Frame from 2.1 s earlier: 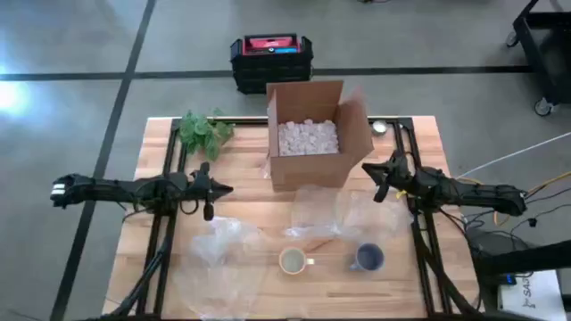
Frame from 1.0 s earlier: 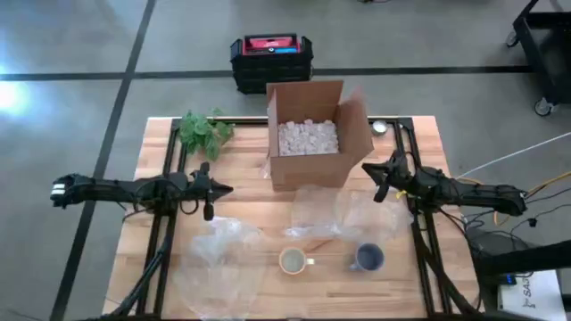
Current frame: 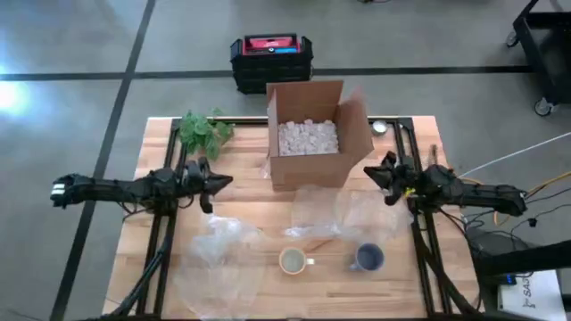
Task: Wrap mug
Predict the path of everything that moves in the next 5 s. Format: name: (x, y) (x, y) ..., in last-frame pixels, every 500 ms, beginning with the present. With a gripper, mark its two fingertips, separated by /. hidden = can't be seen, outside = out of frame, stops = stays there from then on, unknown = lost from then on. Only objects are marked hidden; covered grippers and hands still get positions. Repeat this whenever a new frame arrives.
blue mug: (368, 258) (368, 258) (368, 258) (368, 258) (368, 258) (368, 258) (368, 258) (368, 258) (368, 258) (369, 257) (354, 242)
clear bubble wrap sheet: (348, 215) (348, 215) (347, 215) (340, 215) (323, 217) (314, 218) stops
crumpled clear plastic sheet: (219, 267) (219, 267) (219, 267) (218, 266) (214, 266) (212, 266) (210, 265) stops
left gripper: (233, 177)/(233, 179) (238, 178)/(238, 180) (248, 188)/(248, 190) (258, 201)/(258, 203) (268, 209)/(267, 212) (259, 206)/(257, 210) (255, 203)/(253, 206) (256, 199)/(255, 202) stops
right gripper: (363, 168)/(363, 169) (359, 183)/(358, 191) (343, 195)/(340, 211) (318, 205)/(317, 217) (293, 212)/(293, 216) (335, 210)/(335, 214) (353, 208)/(352, 214) (356, 209)/(354, 221) (364, 229)/(366, 241) (366, 244)/(370, 252) (354, 235)/(355, 238)

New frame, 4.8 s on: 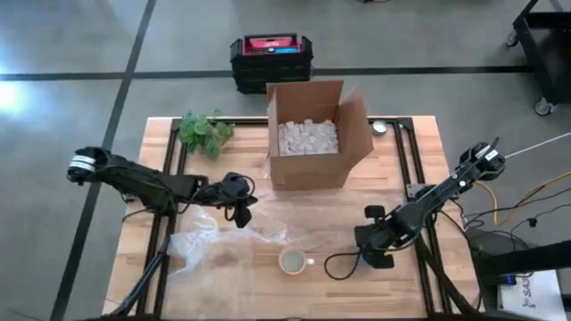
blue mug: (370, 255) (330, 222) (321, 218) (314, 218) stops
clear bubble wrap sheet: (317, 219) (317, 219) (317, 219) (317, 219) (317, 219) (317, 219) (317, 219) (316, 219) (315, 220) (304, 220) (294, 220)
right gripper: (366, 247)/(368, 251) (335, 217)/(337, 220) (318, 209)/(320, 212) (309, 208)/(311, 211) (304, 206)/(307, 213) (317, 195)/(319, 205) (343, 200)/(347, 213) (366, 209)/(371, 223) (367, 216)/(369, 221) (344, 209)/(344, 212) (315, 211)/(315, 214)

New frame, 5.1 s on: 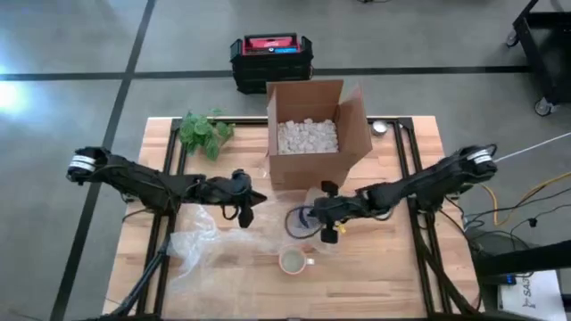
left gripper: (267, 197)/(267, 199) (295, 210)/(295, 212) (306, 211)/(306, 214) (308, 211)/(308, 214) (308, 211)/(308, 214) (305, 212)/(305, 215) (305, 213)/(305, 216) (307, 213)/(307, 216) (305, 213)/(305, 215) stops
right gripper: (309, 212)/(309, 215) (298, 217)/(298, 219) (301, 216)/(301, 219) (302, 212)/(302, 220) (319, 204)/(319, 215) (313, 209)/(313, 216) (304, 213)/(304, 218) stops

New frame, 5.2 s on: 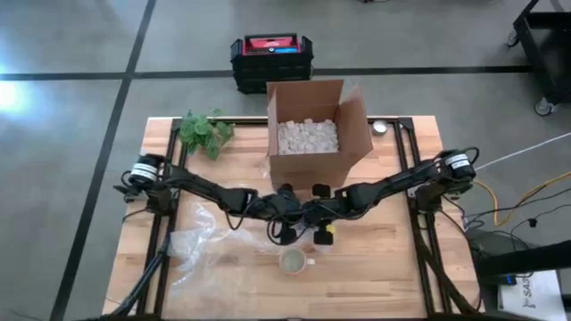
right gripper: (302, 215)/(302, 218) (303, 205)/(304, 215) (301, 212)/(301, 217) (301, 210)/(302, 216) (320, 207)/(320, 218) (316, 211)/(317, 219) (303, 214)/(304, 219) (303, 214)/(304, 218) (310, 215)/(312, 223) (307, 215)/(308, 221) (302, 214)/(303, 218)

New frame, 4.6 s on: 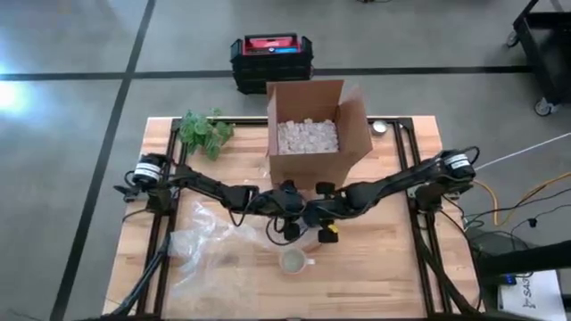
clear bubble wrap sheet: (287, 221) (286, 221) (286, 221) (286, 221) (285, 221) (285, 221) (285, 221) (286, 221) (290, 218) (297, 214) (302, 216)
left gripper: (309, 210)/(309, 212) (304, 212)/(304, 215) (306, 212)/(306, 215) (307, 212)/(307, 215) (308, 212)/(308, 215) (273, 207)/(271, 214) (245, 204)/(240, 215) (246, 212)/(241, 220) (267, 212)/(266, 214) (288, 203)/(288, 205) (304, 205)/(304, 207)

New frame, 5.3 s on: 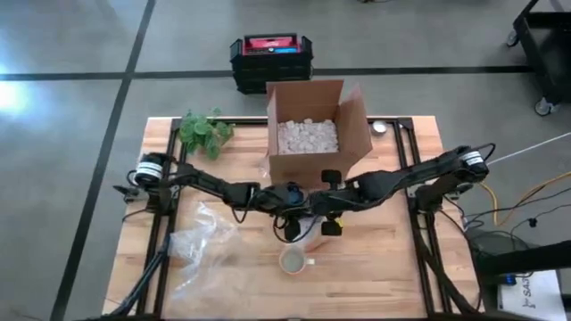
left gripper: (314, 206)/(314, 209) (314, 206)/(314, 209) (297, 200)/(299, 212) (285, 213)/(285, 218) (314, 210)/(314, 213) (314, 210)/(314, 213) (306, 211)/(306, 214) (298, 213)/(298, 216) (297, 212)/(297, 214) (301, 210)/(301, 214) (302, 211)/(302, 215)
right gripper: (310, 202)/(310, 212) (305, 210)/(306, 214) (305, 211)/(306, 215) (305, 211)/(306, 215) (309, 207)/(310, 215) (303, 212)/(305, 219) (303, 210)/(305, 218) (303, 209)/(304, 216) (302, 208)/(303, 215) stops

